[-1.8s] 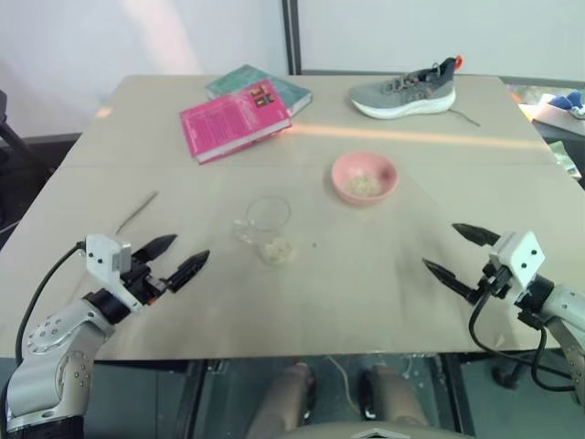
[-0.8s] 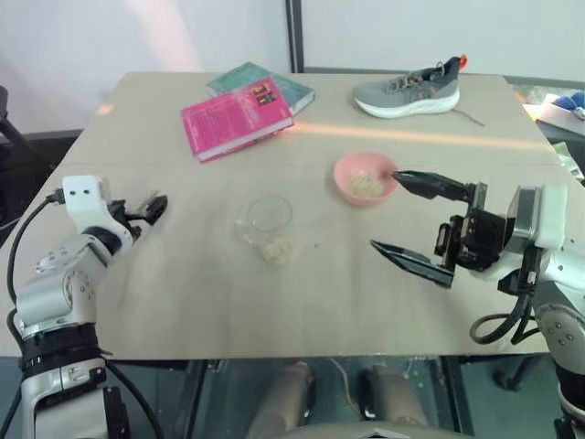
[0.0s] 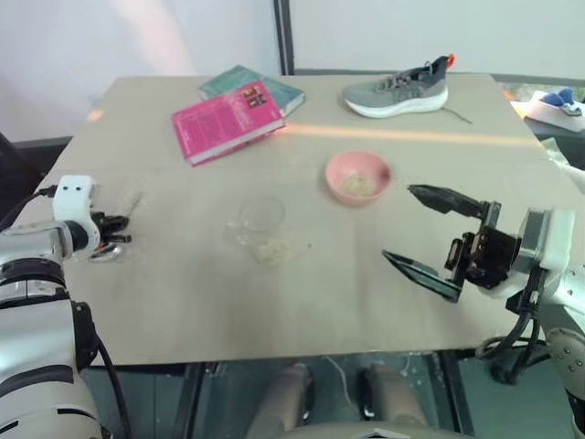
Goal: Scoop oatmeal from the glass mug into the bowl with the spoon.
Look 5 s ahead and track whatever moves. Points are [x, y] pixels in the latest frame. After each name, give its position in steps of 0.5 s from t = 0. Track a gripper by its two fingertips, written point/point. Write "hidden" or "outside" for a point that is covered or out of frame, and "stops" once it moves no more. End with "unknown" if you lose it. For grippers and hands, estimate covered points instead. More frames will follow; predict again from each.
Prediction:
metal spoon: [117, 229] [148, 144] [218, 103] [269, 103] [281, 108] [320, 103] [344, 97] [349, 97] [347, 94] [323, 91] [302, 129]
clear glass mug: [262, 232] [262, 232] [262, 232] [262, 232] [262, 232] [262, 232] [262, 232] [255, 237] [250, 220] [253, 176] [264, 172]
left gripper: [124, 219]/[129, 220] [149, 134]/[156, 137] [222, 92]/[228, 98] [273, 95]/[278, 102] [277, 95]/[286, 110] [225, 148]/[245, 167] [197, 210]/[224, 227] [218, 220]/[233, 230] [230, 193]/[234, 198] [224, 157]/[231, 161] [235, 153]/[241, 158]
right gripper: [408, 187]/[382, 251] [383, 133]/[350, 179] [335, 94]/[296, 116] [295, 78]/[274, 85] [290, 76]/[283, 80] [336, 72]/[329, 76] [363, 68]/[357, 72] [370, 68]/[363, 72] [368, 62]/[361, 66] [340, 54]/[333, 58] [300, 107]/[294, 113]

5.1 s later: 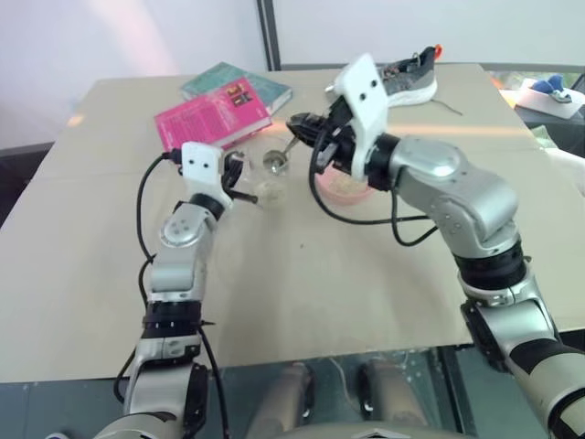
metal spoon: [298, 136] [289, 161] [287, 167] [290, 159] [299, 140] [301, 145] [291, 165] [292, 163] [290, 170] [297, 161] [311, 139]
clear glass mug: [266, 171] [269, 170] [271, 171] [271, 172] [268, 175] [274, 169] [278, 168] [280, 166] [281, 168] stops
left gripper: [237, 153]/[243, 157] [239, 150]/[246, 155] [242, 148]/[248, 152] [241, 150]/[247, 154] [240, 152]/[246, 157] [244, 148]/[251, 151] [248, 146]/[254, 151] stops
right gripper: [292, 117]/[286, 123] [284, 139]/[278, 146] [284, 144]/[279, 150] [288, 138]/[283, 142] [309, 112]/[303, 116] [305, 116]/[299, 121] [286, 142]/[281, 147] [289, 142]/[284, 148] [284, 153]/[279, 159] [301, 137]/[296, 141] [322, 112]/[317, 117]

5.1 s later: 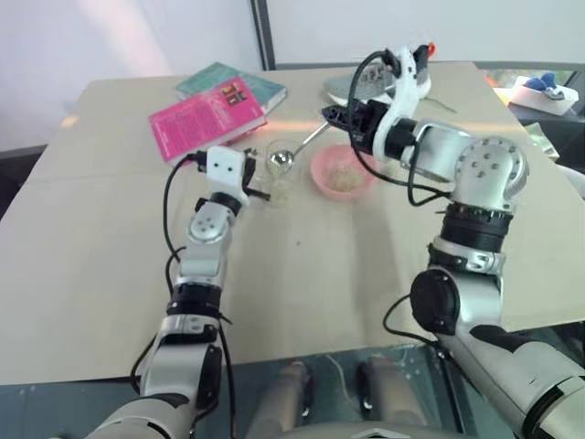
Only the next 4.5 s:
metal spoon: [314, 134] [328, 130] [343, 130] [359, 130] [373, 133] [344, 99] [304, 137] [283, 168] [268, 183] [268, 186]
clear glass mug: [280, 172] [284, 169] [292, 166] [288, 164] [281, 163] [277, 164] [277, 171] [270, 177] [257, 185] [256, 190]
left gripper: [249, 149]/[256, 154] [253, 147]/[260, 151] [262, 144]/[268, 148] [257, 142]/[263, 146] [250, 142]/[256, 146] [246, 145]/[252, 149] [246, 154]/[253, 158] [239, 164]/[247, 167] [226, 178]/[234, 181] [211, 193]/[241, 193]
right gripper: [326, 107]/[321, 112] [346, 104]/[341, 108] [362, 105]/[356, 110] [373, 107]/[368, 111] [383, 111]/[377, 115] [363, 69]/[357, 73] [312, 110]/[306, 114] [325, 108]/[298, 138] [396, 180]/[369, 226] [418, 196]/[390, 245]

